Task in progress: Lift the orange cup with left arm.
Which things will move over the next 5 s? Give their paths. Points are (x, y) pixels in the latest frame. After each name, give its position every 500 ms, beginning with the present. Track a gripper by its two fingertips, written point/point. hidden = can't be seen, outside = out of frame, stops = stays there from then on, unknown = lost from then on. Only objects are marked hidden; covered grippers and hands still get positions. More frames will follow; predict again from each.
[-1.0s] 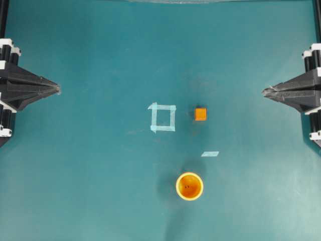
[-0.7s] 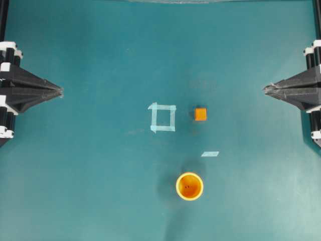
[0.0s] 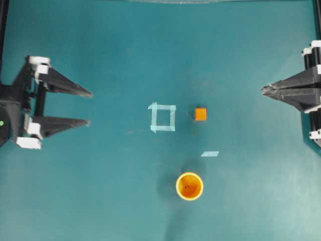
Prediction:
orange cup: (189, 186) (189, 186) (189, 186) (189, 186) (189, 186) (190, 185) (192, 185) (192, 188) (198, 189) (207, 191) (214, 193)
robot's left gripper: (101, 96)/(97, 130) (148, 124)/(141, 163) (161, 152)/(152, 188) (176, 172)/(168, 207) (187, 179)/(179, 214) (195, 180)/(189, 214) (205, 176)/(199, 210) (209, 184)/(203, 218) (211, 188)/(206, 215) (227, 188)/(219, 219) (233, 189)/(224, 221)
robot's right gripper: (269, 100)/(267, 87) (268, 100)/(267, 87) (268, 100)/(267, 87) (267, 101)/(266, 87) (267, 101)/(266, 88) (267, 105)/(265, 92) stops

